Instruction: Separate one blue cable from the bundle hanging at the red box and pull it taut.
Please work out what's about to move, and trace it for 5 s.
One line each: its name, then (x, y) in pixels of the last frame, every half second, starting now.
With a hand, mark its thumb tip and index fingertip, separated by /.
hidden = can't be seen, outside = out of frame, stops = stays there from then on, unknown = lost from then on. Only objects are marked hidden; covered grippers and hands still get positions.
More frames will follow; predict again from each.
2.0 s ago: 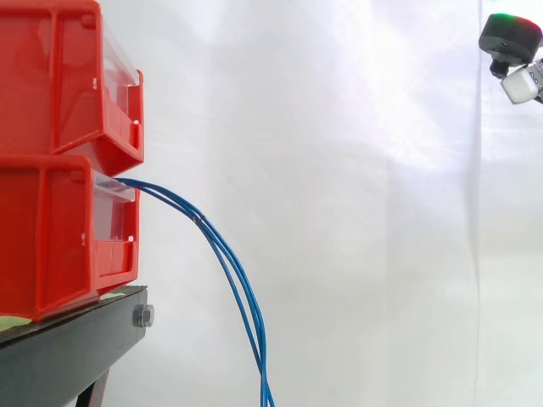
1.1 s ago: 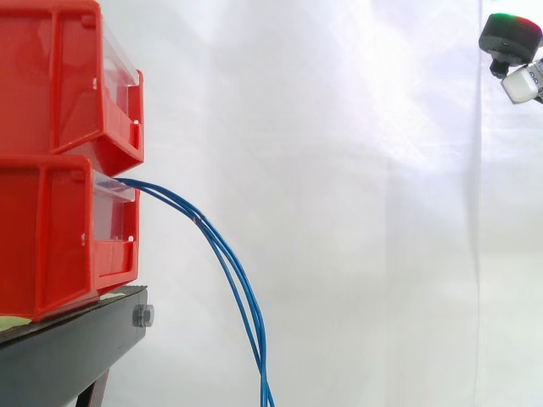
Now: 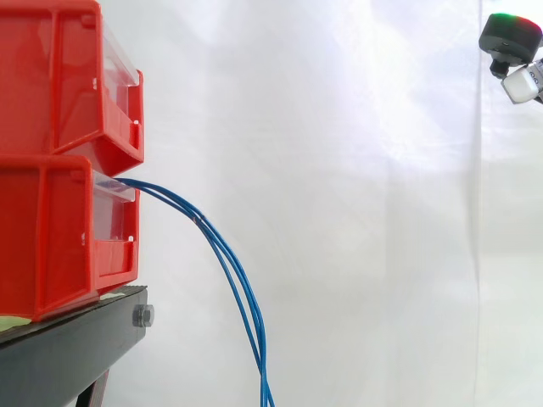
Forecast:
blue cable: (237, 264) (237, 264) (237, 264) (237, 264) (237, 264) (237, 264) (237, 264) (237, 264) (237, 264) (243, 260) (250, 255)
blue cable: (227, 271) (227, 271) (227, 271) (227, 271) (227, 271) (227, 271) (227, 271) (227, 271) (225, 271) (231, 268) (240, 265)
blue cable with yellow tape: (234, 266) (234, 266) (234, 266) (234, 266) (234, 266) (234, 266) (234, 266) (234, 266) (234, 266) (241, 262) (249, 258)
five-fingered robot hand: (541, 0)/(518, 0) (541, 0)/(526, 14) (526, 95)/(452, 191) (433, 164)/(350, 240) (358, 225)/(280, 289) (333, 195)/(246, 263) (322, 166)/(229, 237) (311, 206)/(211, 277) (303, 223)/(194, 295) (294, 215)/(190, 278) (284, 205)/(188, 256)

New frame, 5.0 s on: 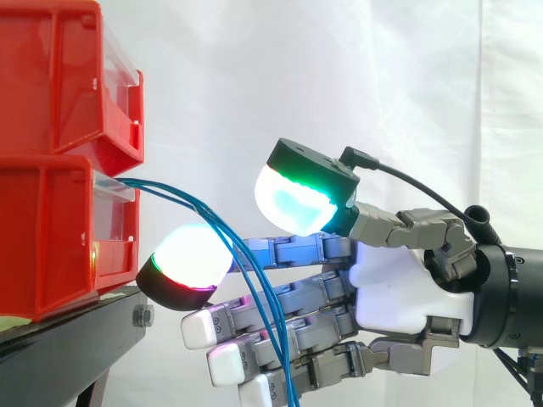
blue cable: (250, 255) (258, 253) (265, 252) (270, 250) (273, 249) (275, 247) (273, 248) (266, 250) (265, 252) (265, 253) (272, 246)
blue cable: (240, 265) (250, 259) (260, 254) (265, 251) (268, 250) (270, 250) (268, 250) (262, 252) (260, 253) (259, 254) (262, 249)
blue cable with yellow tape: (249, 258) (257, 255) (265, 253) (269, 251) (271, 250) (273, 248) (270, 249) (265, 251) (263, 253) (263, 254) (271, 247)
five-fingered robot hand: (284, 205)/(188, 256) (284, 217)/(205, 258) (283, 229)/(221, 260) (281, 228)/(228, 260) (278, 219)/(230, 258) (276, 210)/(232, 256) (274, 203)/(231, 259) (272, 196)/(229, 266) (275, 222)/(226, 264) (267, 233)/(223, 262) (261, 200)/(216, 242)

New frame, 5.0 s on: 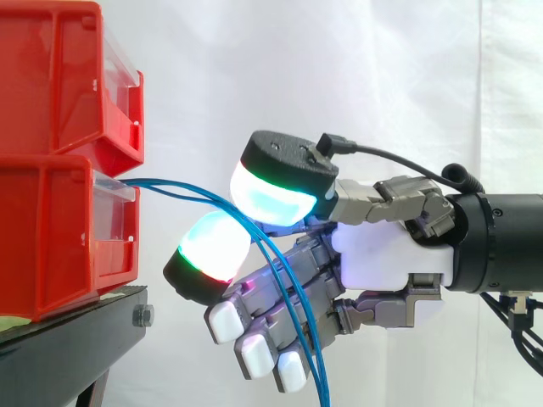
blue cable: (272, 246) (271, 247) (263, 253) (261, 255) (266, 253) (268, 254) (268, 255) (269, 254) (270, 254) stops
blue cable: (262, 249) (261, 251) (257, 257) (257, 260) (262, 257) (264, 256) (264, 257) (265, 255) stops
blue cable with yellow tape: (271, 247) (269, 248) (261, 255) (258, 257) (261, 253) (262, 252) (261, 253) (262, 251) (263, 252) (263, 250) (258, 253)
five-fingered robot hand: (261, 200)/(216, 242) (255, 209)/(217, 247) (277, 248)/(231, 273) (269, 233)/(239, 293) (262, 219)/(234, 276) (259, 222)/(231, 268) (264, 221)/(234, 269) (266, 208)/(239, 269) (273, 220)/(241, 269) (265, 221)/(241, 269) (269, 237)/(241, 270)

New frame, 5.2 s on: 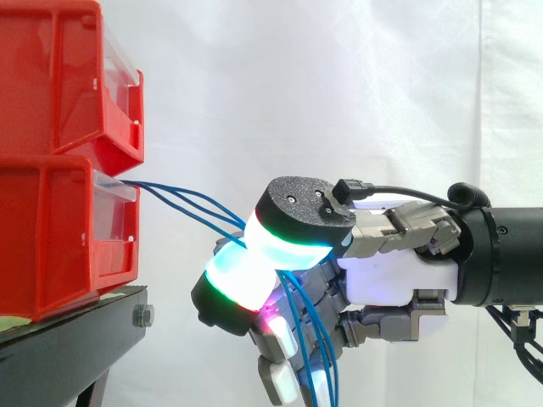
blue cable: (271, 253) (269, 251) (277, 247) (293, 240) (300, 236) (296, 236) (299, 244) (297, 243) (289, 235) (286, 233) (289, 240)
blue cable: (266, 255) (263, 254) (271, 248) (285, 239) (293, 235) (290, 239) (290, 244) (283, 248) (265, 255) (234, 268) (234, 270)
blue cable with yellow tape: (255, 255) (259, 255) (253, 259) (238, 265) (223, 270) (206, 275) (199, 277) (196, 278) (191, 278) stops
five-fingered robot hand: (277, 248)/(242, 271) (264, 213)/(242, 270) (272, 199)/(254, 268) (292, 200)/(273, 265) (306, 209)/(287, 265) (312, 227)/(290, 271) (306, 231)/(292, 275) (312, 243)/(292, 278) (325, 257)/(293, 280) (313, 226)/(294, 280) (296, 221)/(295, 280)

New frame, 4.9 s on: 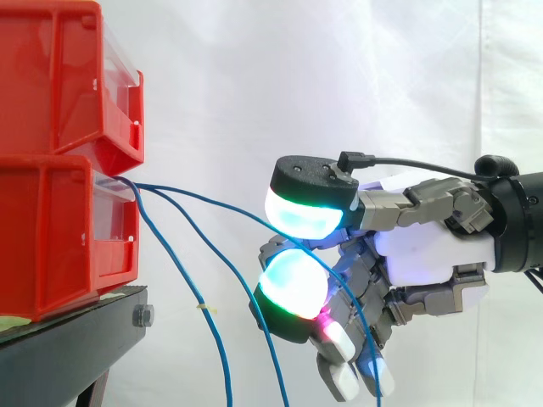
blue cable: (288, 237) (293, 252) (297, 245) (299, 234) (302, 223) (303, 230) (306, 231) (312, 234) (322, 235) (333, 235) (333, 235)
blue cable: (234, 270) (232, 273) (233, 273) (234, 272) (235, 271) (240, 271) (245, 271) (247, 272) (253, 274) (259, 276) (258, 276)
blue cable with yellow tape: (188, 280) (185, 281) (184, 281) (183, 281) (182, 282) (182, 282) (182, 282) (180, 282) (174, 282) (169, 283) (162, 284)
five-fingered robot hand: (294, 218)/(294, 280) (304, 236)/(295, 282) (305, 229)/(295, 271) (305, 216)/(295, 258) (305, 203)/(295, 244) (311, 213)/(299, 254) (311, 213)/(299, 254) (323, 218)/(311, 259) (353, 226)/(341, 267) (383, 235)/(370, 275) (381, 233)/(369, 273)

